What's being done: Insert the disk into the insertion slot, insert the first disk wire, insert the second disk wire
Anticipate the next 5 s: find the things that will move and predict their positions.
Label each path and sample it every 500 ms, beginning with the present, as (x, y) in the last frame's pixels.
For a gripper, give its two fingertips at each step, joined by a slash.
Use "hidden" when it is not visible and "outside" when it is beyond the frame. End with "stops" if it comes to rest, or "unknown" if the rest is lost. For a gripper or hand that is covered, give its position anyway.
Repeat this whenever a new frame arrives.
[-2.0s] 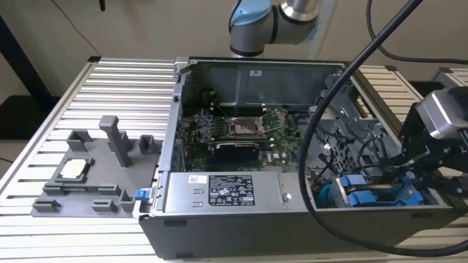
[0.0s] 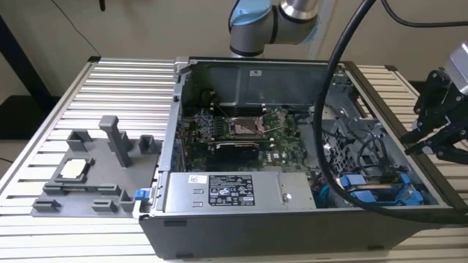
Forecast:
gripper: (403, 137)/(407, 148) (392, 129)/(396, 139) (383, 129)/(387, 138) (375, 132)/(379, 141) (364, 133)/(368, 143) (357, 133)/(361, 142) (353, 132)/(357, 141) (351, 133)/(355, 142) stops

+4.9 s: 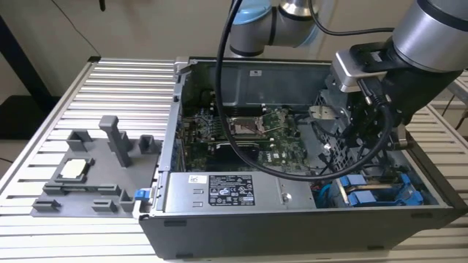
black disk cable: (327, 133) (327, 133) (327, 133) (327, 133) (328, 133) (328, 134) (329, 134) (331, 135) (335, 136) (339, 137) (343, 138)
gripper: (348, 135)/(352, 144) (348, 135)/(352, 143) (347, 134)/(351, 143) (348, 136)/(351, 142) (349, 137)/(350, 141) (349, 137)/(350, 140) (351, 142)/(352, 145) (354, 148)/(355, 151) (357, 148)/(359, 152) (363, 151)/(365, 154) (368, 156)/(370, 160)

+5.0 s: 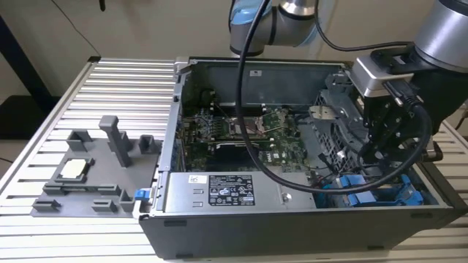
black disk cable: (343, 138) (346, 139) (349, 139) (351, 140) (352, 141) (355, 142) stops
gripper: (368, 156)/(370, 160) (371, 160)/(374, 163) (375, 163)/(377, 167) (376, 162)/(378, 166) (378, 164)/(380, 167) (380, 167)/(383, 171) (381, 169)/(383, 173) (380, 166)/(382, 170) (380, 167)/(382, 171) stops

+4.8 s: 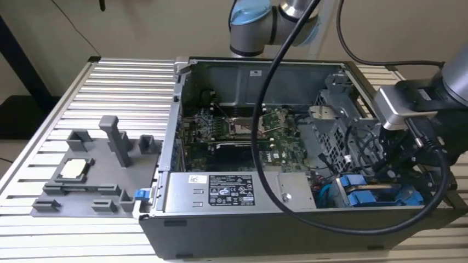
gripper: (380, 170)/(381, 174) (380, 170)/(382, 174) (380, 170)/(381, 174) (379, 170)/(381, 174) (378, 171)/(380, 175) (378, 171)/(380, 175) (377, 172)/(378, 176) (377, 172)/(378, 176) (377, 169)/(381, 177) (382, 164)/(385, 172) (388, 156)/(392, 165)

